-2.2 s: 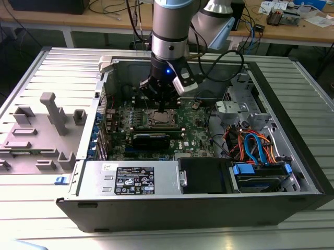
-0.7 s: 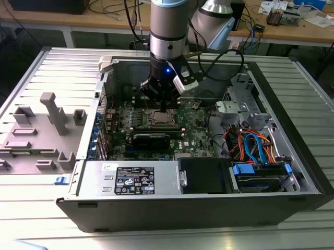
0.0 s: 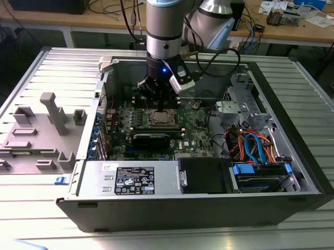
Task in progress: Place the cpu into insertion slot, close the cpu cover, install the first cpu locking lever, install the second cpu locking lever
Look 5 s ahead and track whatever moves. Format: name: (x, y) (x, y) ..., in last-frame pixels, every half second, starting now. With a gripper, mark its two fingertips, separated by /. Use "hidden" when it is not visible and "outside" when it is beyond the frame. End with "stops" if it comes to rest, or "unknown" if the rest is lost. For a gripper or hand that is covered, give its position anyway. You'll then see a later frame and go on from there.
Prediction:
gripper: (160, 110)/(160, 110) (157, 109)/(156, 109) (152, 108)/(152, 108) (147, 107)/(147, 107) (143, 106)/(143, 106) (140, 104)/(140, 104) (139, 100)/(139, 100) (139, 98)/(138, 98) (141, 98)/(141, 98) (145, 98)/(145, 98) (148, 98)/(148, 98)

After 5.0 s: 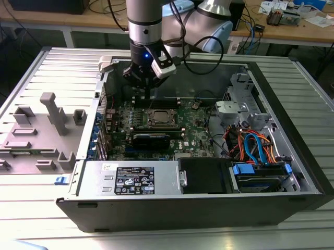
first metal CPU locking lever: (152, 102) (156, 103) (158, 104) (158, 104) (158, 104) (158, 104) (158, 105) (159, 105) stops
gripper: (148, 98)/(148, 98) (151, 98)/(151, 98) (154, 98)/(154, 98) (155, 99)/(155, 99) (155, 101)/(155, 101) (155, 102)/(155, 102) (155, 103)/(155, 103) (154, 104)/(154, 104) (155, 105)/(155, 105) (157, 106)/(157, 106) (158, 107)/(158, 107)

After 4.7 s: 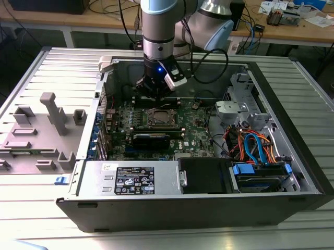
gripper: (158, 106)/(157, 106) (159, 107)/(159, 107) (161, 108)/(161, 108) (163, 108)/(163, 108) (166, 108)/(165, 109) (166, 107)/(166, 107) (166, 104)/(166, 104) (166, 106)/(166, 106) (167, 109)/(166, 109) (167, 113)/(167, 113) (167, 116)/(167, 116)

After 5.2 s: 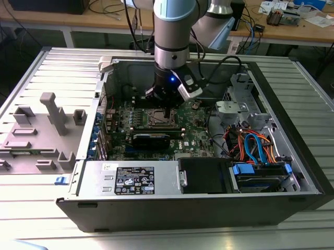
gripper: (167, 116)/(167, 116) (168, 113)/(167, 113) (168, 112)/(167, 112) (168, 112)/(167, 112) (168, 110)/(167, 110) (168, 113)/(168, 113) (168, 119)/(168, 119) (168, 121)/(168, 121) (161, 121)/(161, 121) (158, 122)/(158, 122) (156, 123)/(156, 123)

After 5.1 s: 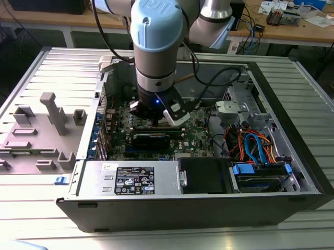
gripper: (156, 124)/(155, 124) (153, 125)/(153, 125) (151, 125)/(151, 125) (148, 125)/(148, 125) (147, 125)/(147, 125) (147, 124)/(147, 125) (147, 125)/(147, 125) (146, 126)/(146, 126) (147, 124)/(146, 124) (149, 125)/(149, 125) (153, 124)/(152, 124)

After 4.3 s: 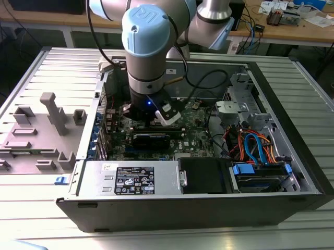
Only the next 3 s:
gripper: (148, 125)/(148, 125) (151, 124)/(151, 125) (154, 123)/(154, 124) (158, 123)/(158, 123) (160, 119)/(160, 119) (161, 118)/(161, 118) (161, 113)/(161, 113)

